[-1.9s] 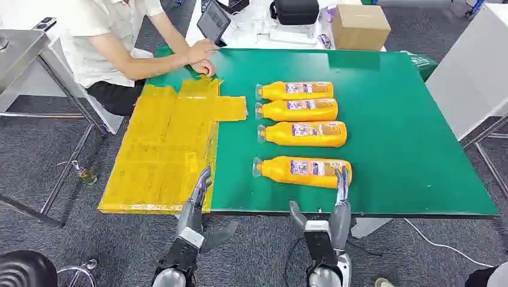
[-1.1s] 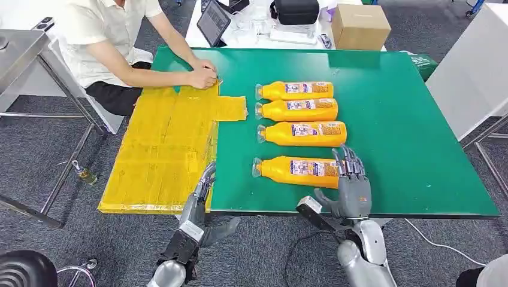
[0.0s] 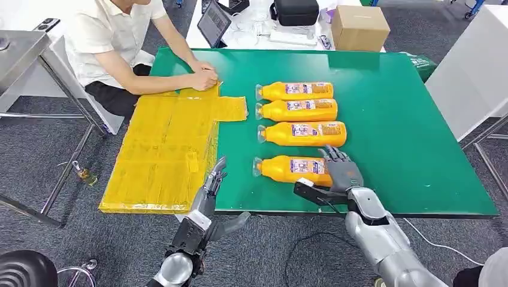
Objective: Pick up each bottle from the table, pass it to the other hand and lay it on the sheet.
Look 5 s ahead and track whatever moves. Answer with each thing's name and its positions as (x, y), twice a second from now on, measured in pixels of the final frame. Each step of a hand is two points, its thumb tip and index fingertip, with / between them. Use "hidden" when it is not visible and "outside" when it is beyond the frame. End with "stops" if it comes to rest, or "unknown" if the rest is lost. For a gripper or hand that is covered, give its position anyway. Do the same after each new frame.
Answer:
orange juice bottle: (303, 170) (303, 166) (281, 169) (256, 170) (232, 169) (206, 172) (191, 172) (183, 170) (176, 168) (184, 164) (197, 159)
orange juice bottle: (303, 134) (303, 134) (303, 134) (303, 134) (303, 134) (303, 134) (303, 134) (304, 134) (306, 135) (312, 154) (316, 173)
left robot hand: (249, 213)/(225, 157) (251, 214)/(226, 157) (234, 198)/(206, 155) (226, 192)/(203, 160) (221, 193)/(207, 165) (224, 199)/(202, 170) (225, 201)/(199, 171) (223, 193)/(190, 169) (210, 185)/(176, 171) (200, 181)/(171, 165) (194, 178)/(179, 151)
right robot hand: (313, 186)/(321, 149) (314, 183)/(323, 155) (300, 194)/(305, 162) (276, 200)/(281, 166) (249, 201)/(256, 166) (236, 199)/(234, 165) (226, 201)/(220, 165) (220, 210)/(214, 166) (221, 219)/(226, 169) (223, 222)/(239, 168) (221, 219)/(240, 164)
human hand on the left: (212, 75)/(217, 80) (212, 75)/(217, 80) (212, 74)/(217, 79) (211, 72)/(216, 78) (209, 70)/(215, 76) (205, 68)/(212, 70) (203, 65)/(210, 64) (211, 71)/(219, 70) (250, 106)/(256, 110) (275, 142)/(281, 151) (244, 109)/(251, 119)

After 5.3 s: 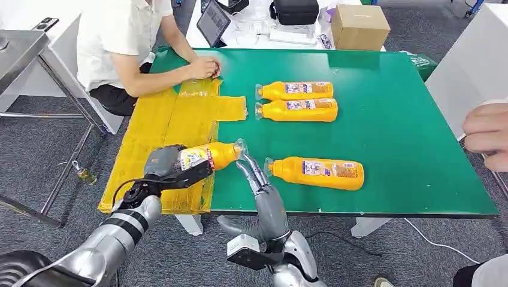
orange juice bottle: (198, 158) (199, 160) (201, 162) (204, 165) (207, 166) (207, 166) (200, 134) (189, 85) (190, 81) (191, 77) (191, 76)
orange juice bottle: (316, 173) (316, 173) (316, 173) (316, 173) (316, 173) (316, 173) (316, 173) (315, 172) (314, 169) (312, 167) (300, 164)
left robot hand: (189, 174)/(183, 147) (189, 178)/(187, 142) (189, 181)/(190, 138) (196, 184)/(196, 139) (219, 189)/(216, 143) (231, 192)/(218, 146) (235, 198)/(204, 150) (234, 198)/(200, 149) (240, 200)/(208, 149) (246, 203)/(215, 150) (243, 200)/(212, 153)
right robot hand: (218, 219)/(237, 163) (220, 220)/(239, 163) (222, 220)/(241, 164) (224, 220)/(243, 165) (225, 222)/(247, 168) (254, 216)/(270, 167) (311, 203)/(320, 161) (330, 194)/(339, 156) (326, 189)/(336, 155) (323, 183)/(332, 155) (312, 185)/(320, 157)
human hand on the left: (212, 62)/(217, 67) (212, 64)/(219, 68) (211, 68)/(218, 71) (212, 68)/(219, 71) (211, 67)/(218, 71) (199, 105)/(198, 112) (179, 127)/(170, 139) (176, 79)/(172, 88) (188, 86)/(189, 93) (200, 93)/(205, 99) (201, 95)/(207, 101)
second person's hand: (486, 163)/(465, 143) (495, 159)/(482, 145) (503, 155)/(497, 146) outside outside outside outside outside outside outside outside

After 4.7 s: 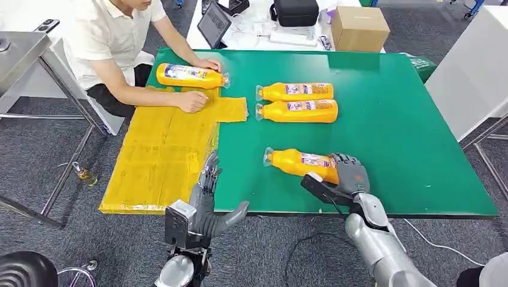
orange juice bottle: (312, 166) (292, 163) (250, 167) (233, 176) (224, 171) (218, 164) (212, 163) (189, 164) (166, 153) (169, 159) (172, 164)
orange juice bottle: (298, 110) (298, 110) (298, 110) (303, 115) (311, 154) (313, 164) stops
left robot hand: (247, 203)/(217, 150) (240, 197)/(210, 155) (241, 194)/(211, 159) (245, 198)/(208, 169) (240, 186)/(202, 164) (238, 177)/(196, 161) (231, 173)/(190, 160) (207, 167)/(174, 152) (180, 163)/(171, 135) (182, 172)/(178, 141) (190, 176)/(186, 139)
right robot hand: (322, 182)/(332, 155) (305, 187)/(312, 158) (266, 196)/(271, 159) (248, 202)/(251, 169) (238, 200)/(242, 167) (230, 199)/(237, 161) (224, 199)/(234, 155) (228, 202)/(240, 149) (242, 194)/(262, 142) (239, 195)/(259, 143) (237, 199)/(257, 145)
human hand on the left: (202, 94)/(208, 100) (200, 96)/(206, 101) (208, 96)/(214, 102) (266, 107)/(268, 115) (278, 147)/(283, 156) (242, 104)/(249, 109) (161, 89)/(165, 95) stops
second person's hand: outside outside outside outside outside outside outside outside (499, 133)/(487, 124) (503, 143)/(487, 128) outside

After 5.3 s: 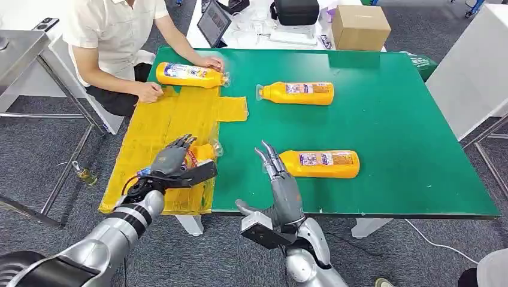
orange juice bottle: (174, 166) (174, 166) (171, 153) (171, 95) (187, 89) stops
orange juice bottle: (313, 164) (313, 164) (313, 164) (313, 164) (313, 164) (309, 161) (308, 158) (307, 156) (304, 154) (288, 155) (259, 161)
left robot hand: (198, 176)/(190, 135) (215, 169)/(194, 128) (228, 181)/(202, 125) (236, 194)/(204, 145) (243, 197)/(212, 144) (248, 193)/(217, 140) (250, 193)/(218, 142) (251, 194)/(218, 144) (248, 197)/(216, 147) (243, 198)/(211, 152) (241, 194)/(205, 159)
right robot hand: (237, 201)/(256, 148) (238, 205)/(256, 151) (259, 206)/(268, 156) (325, 193)/(342, 154) (329, 181)/(347, 143) (327, 176)/(335, 142) (327, 174)/(334, 145) (326, 173)/(333, 148) (322, 177)/(331, 152) (305, 184)/(315, 155) (277, 193)/(284, 160)
human hand on the left: (159, 87)/(163, 94) (155, 136)/(145, 152) (161, 149)/(156, 162) (169, 88)/(160, 97) (182, 94)/(185, 105) (180, 113)/(183, 120) (181, 113)/(184, 120) (181, 113)/(184, 120) (180, 113)/(183, 121) (193, 110)/(195, 117) (225, 100)/(224, 110)

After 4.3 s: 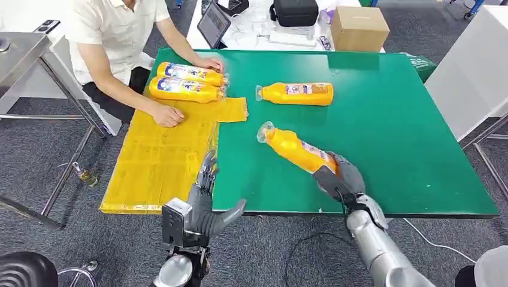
orange juice bottle: (300, 152) (271, 159) (242, 165) (213, 172) (213, 164) (213, 156) (211, 152) (205, 155) (199, 158) (196, 159) (192, 154)
orange juice bottle: (296, 93) (296, 93) (296, 93) (296, 93) (302, 120) (308, 148) (312, 164) stops
left robot hand: (245, 200)/(214, 150) (242, 196)/(207, 156) (239, 191)/(201, 163) (237, 187)/(195, 169) (227, 180)/(197, 156) (218, 174)/(199, 143) (212, 171)/(200, 135) (209, 175)/(201, 137) (206, 179)/(203, 138) (208, 177)/(204, 135) (219, 164)/(201, 122)
right robot hand: (316, 181)/(327, 153) (288, 189)/(297, 158) (260, 198)/(266, 163) (233, 206)/(236, 168) (232, 197)/(245, 155) (231, 187)/(253, 142) (230, 182)/(260, 134) (229, 182)/(261, 133) (228, 182)/(263, 131) (227, 183)/(263, 131) (230, 187)/(263, 136)
human hand on the left: (180, 113)/(183, 121) (212, 104)/(212, 113) (245, 94)/(241, 105) (277, 85)/(270, 98) (274, 109)/(270, 122) (270, 134)/(270, 147) (250, 141)/(251, 153) (203, 121)/(204, 132) (156, 102)/(157, 110) (136, 100)/(134, 109) (170, 135)/(155, 152)

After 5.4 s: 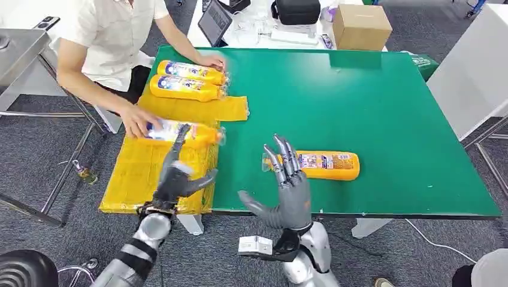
orange juice bottle: (177, 132) (178, 115) (179, 105) stops
orange juice bottle: (312, 164) (312, 164) (312, 164) (312, 164) (313, 163) (318, 160) (318, 163) (318, 163) (328, 159) (294, 163) (261, 167)
left robot hand: (216, 170)/(187, 125) (185, 173)/(156, 138) (174, 179)/(144, 145) (205, 187)/(177, 140) (218, 190)/(194, 142) (223, 195)/(203, 147) (226, 197)/(209, 150) (225, 196)/(208, 149) (227, 194)/(210, 148) (233, 202)/(217, 159) (240, 209)/(223, 171)
right robot hand: (240, 193)/(265, 145) (302, 186)/(334, 145) (339, 185)/(368, 146) (329, 182)/(342, 139) (319, 181)/(326, 145) (319, 176)/(328, 144) (317, 178)/(327, 144) (318, 178)/(328, 146) (330, 176)/(340, 151) (299, 184)/(308, 156) (268, 193)/(276, 160)
human hand on the left: (160, 124)/(148, 135) (143, 116)/(137, 128) (136, 127)/(135, 137) (143, 130)/(141, 139) stops

